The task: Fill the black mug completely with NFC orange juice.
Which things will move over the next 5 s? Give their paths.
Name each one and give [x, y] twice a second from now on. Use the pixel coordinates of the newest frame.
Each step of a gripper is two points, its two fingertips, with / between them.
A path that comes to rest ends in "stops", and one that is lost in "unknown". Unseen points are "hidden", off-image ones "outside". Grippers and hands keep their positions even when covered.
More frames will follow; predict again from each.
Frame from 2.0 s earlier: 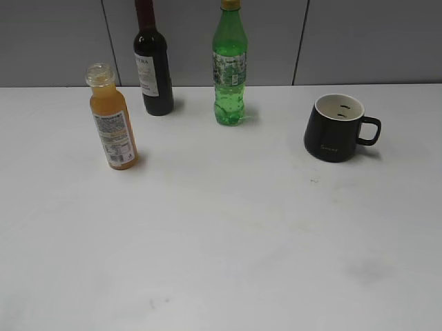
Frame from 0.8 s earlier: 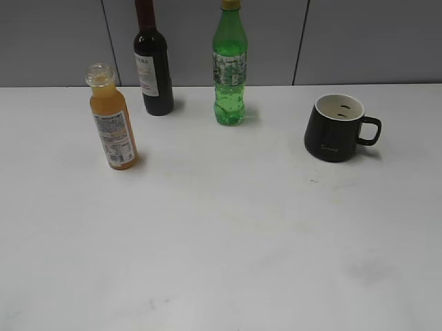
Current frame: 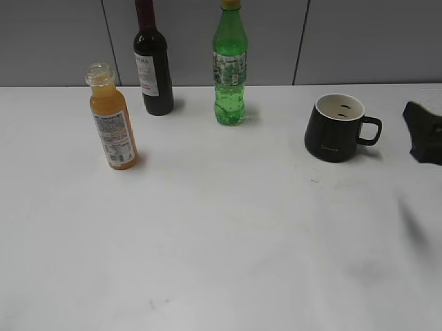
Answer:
black mug: [338, 128] [338, 128] [338, 128] [337, 126] [335, 123] [332, 121] [309, 120] [265, 146] [222, 171] [194, 188] [195, 189]
robot's right gripper: [425, 112]/outside [389, 145]/[431, 146] [381, 133]/[419, 134] [377, 124]/[412, 126] [374, 114]/[392, 114] [378, 115]/[380, 115] [341, 91]/[343, 91] [254, 129]/[256, 128] [234, 152]/[236, 152] [228, 158]/[239, 154] [234, 169]/[266, 158]

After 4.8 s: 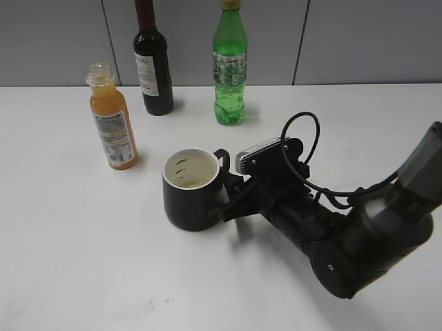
robot's right gripper: [229, 164]/[254, 156] [254, 163]/[295, 149] [267, 193]/[309, 174] [337, 297]/[372, 264] [397, 271]/[438, 235] outside outside stops

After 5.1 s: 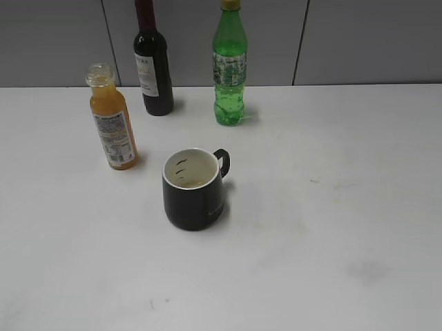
robot's left gripper: outside outside outside outside outside [47, 129]/[85, 139] [87, 118]/[122, 130] [103, 114]/[136, 125] [123, 118]/[145, 127] [124, 119]/[145, 129] [125, 112]/[146, 128]

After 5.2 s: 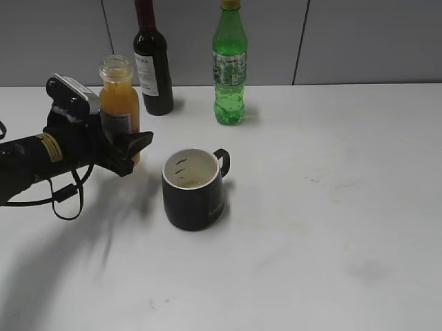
orange juice bottle: [120, 114] [135, 124] [142, 129] [145, 129] [146, 127] [146, 124] [147, 126] [148, 129] [150, 128] [149, 125] [148, 124]
robot's left gripper: [130, 116]/[149, 134] [141, 124]/[158, 145] [146, 130]/[162, 153] [145, 127]/[159, 152] [141, 118]/[154, 145] [141, 111]/[152, 138] [143, 107]/[152, 134] [145, 100]/[152, 127] [146, 97]/[152, 124] [142, 91]/[148, 118] [141, 89]/[146, 115]

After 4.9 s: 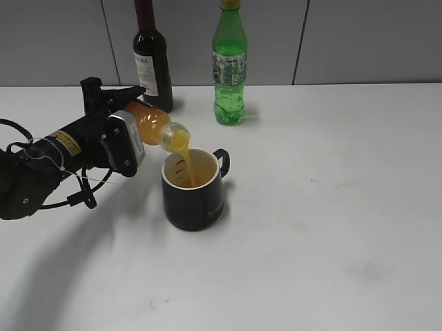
orange juice bottle: [148, 124] [149, 125] [149, 125] [148, 121] [147, 118] [145, 115] [144, 113] [143, 111] [141, 108] stops
robot's left gripper: [141, 89]/[146, 115] [141, 89]/[145, 115] [142, 88]/[144, 112] [141, 82]/[142, 106] [141, 78]/[140, 102] [138, 70]/[138, 94] [138, 68]/[137, 91] [138, 67]/[136, 90] [139, 65]/[135, 86] [147, 69]/[139, 87] [147, 69]/[139, 87]

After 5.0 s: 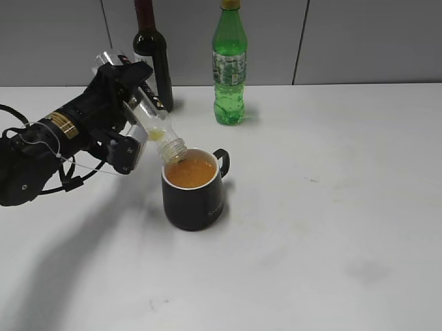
orange juice bottle: [139, 105] [147, 107] [135, 107] [99, 84] [79, 75] [85, 86] stops
robot's left gripper: [147, 69]/[139, 87] [144, 66]/[145, 90] [136, 92]/[154, 116] [97, 88]/[124, 95] [80, 83]/[105, 87] [88, 92]/[112, 96] [84, 93]/[116, 98] [78, 102]/[112, 107] [50, 100]/[88, 106] [0, 106]/[42, 112] outside

